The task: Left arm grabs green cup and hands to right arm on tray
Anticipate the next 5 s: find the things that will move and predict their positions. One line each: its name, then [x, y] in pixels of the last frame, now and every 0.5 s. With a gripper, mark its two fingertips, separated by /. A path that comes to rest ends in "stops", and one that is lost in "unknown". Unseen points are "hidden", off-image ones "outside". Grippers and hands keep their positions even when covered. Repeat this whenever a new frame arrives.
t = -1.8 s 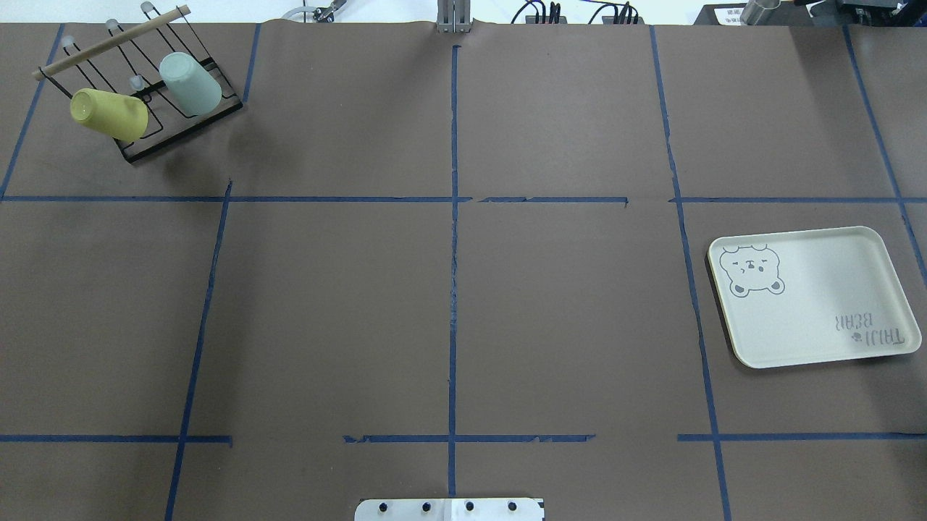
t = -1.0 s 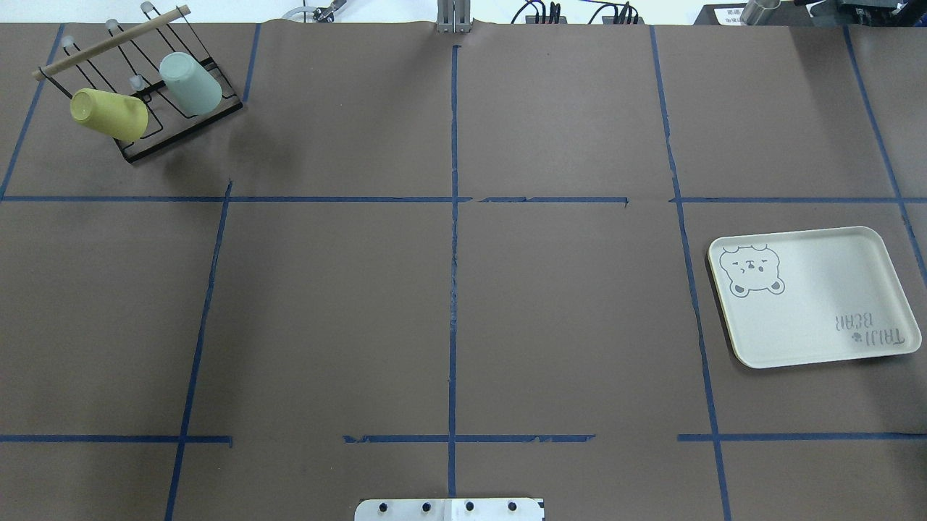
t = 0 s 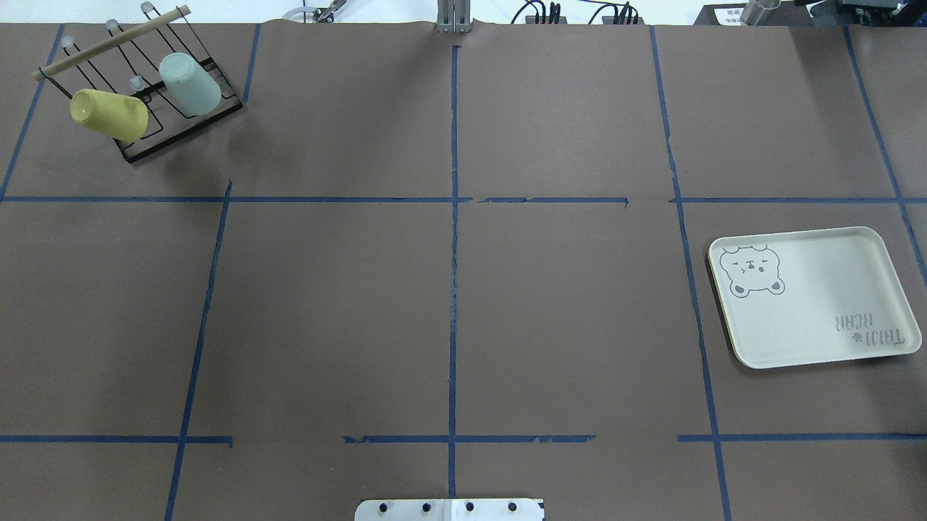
pale green cup: [190, 82] [190, 82] [190, 82] [190, 82] [190, 82] [190, 80] [169, 48] [160, 42] [212, 88] [289, 155] [358, 215]
robot's left gripper: outside [41, 41]/[105, 50] [117, 35]/[176, 43] [154, 64]/[209, 72] [159, 74]/[212, 82] [171, 72]/[209, 77] [146, 35]/[186, 39] [132, 28]/[178, 30] [200, 91]/[240, 85] [262, 145]/[300, 134] [338, 216]/[374, 200]
robot's right gripper: outside outside outside outside outside outside outside outside outside [844, 206]/[890, 210] [682, 229]/[719, 244]

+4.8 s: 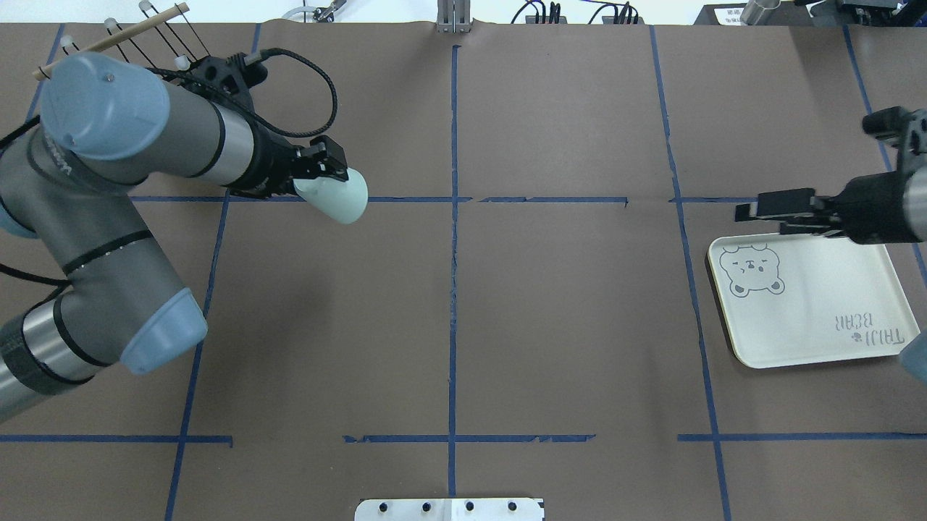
pale green cup: [332, 192] [391, 244] [434, 282] [443, 290] [452, 298] [461, 305] [469, 311] [476, 318] [482, 315] [486, 301] [509, 270]
robot's left gripper: [304, 185]/[341, 172] [373, 246]/[405, 225] [422, 300]/[441, 275] [432, 306]/[442, 282] [442, 308]/[452, 284] [449, 314]/[460, 289] [461, 323]/[472, 298] [465, 323]/[477, 297] [466, 323]/[478, 297] [438, 283]/[451, 239] [387, 200]/[410, 155]
robot's right gripper: [743, 215]/[784, 226] [656, 243]/[681, 262] [635, 272]/[636, 288] [555, 295]/[547, 311] [515, 287]/[506, 306] [503, 280]/[494, 301] [500, 281]/[493, 301] [487, 285]/[484, 297] [482, 289]/[481, 294] [484, 291]/[483, 291] [486, 265]/[486, 266]

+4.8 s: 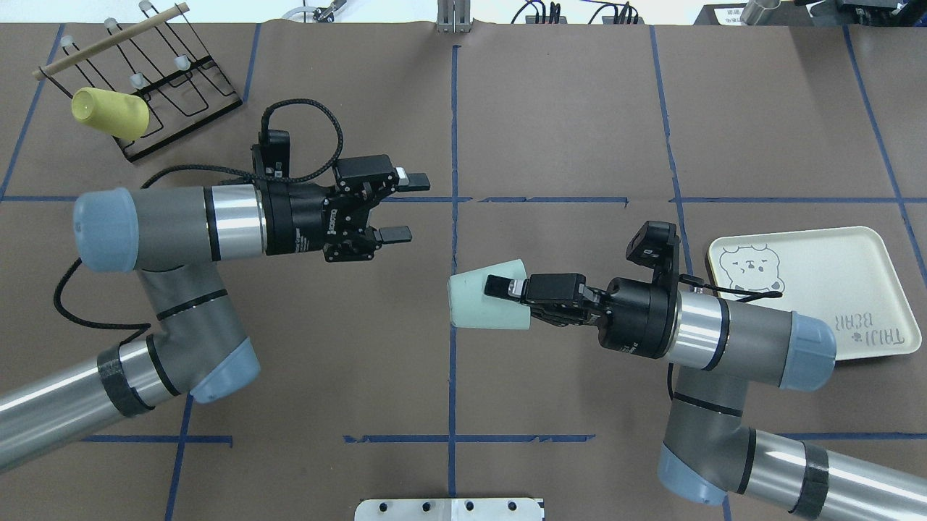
pale green cup: [490, 297] [532, 237] [640, 207] [821, 215] [869, 228] [903, 241] [883, 252] [828, 273] [821, 274] [816, 274] [813, 274]
robot's left gripper: [413, 233]/[429, 185] [336, 179]/[372, 145] [190, 142]/[237, 126] [14, 159]/[73, 170] outside outside outside outside stops
robot's right gripper: [485, 283]/[485, 284] [515, 224]/[516, 225] [622, 194]/[624, 195] [796, 217]/[798, 217] [875, 244]/[878, 243] [882, 246]/[885, 246] [836, 260]/[839, 260] [802, 273]/[804, 273] [797, 284]/[812, 284] [829, 276]/[881, 272] outside

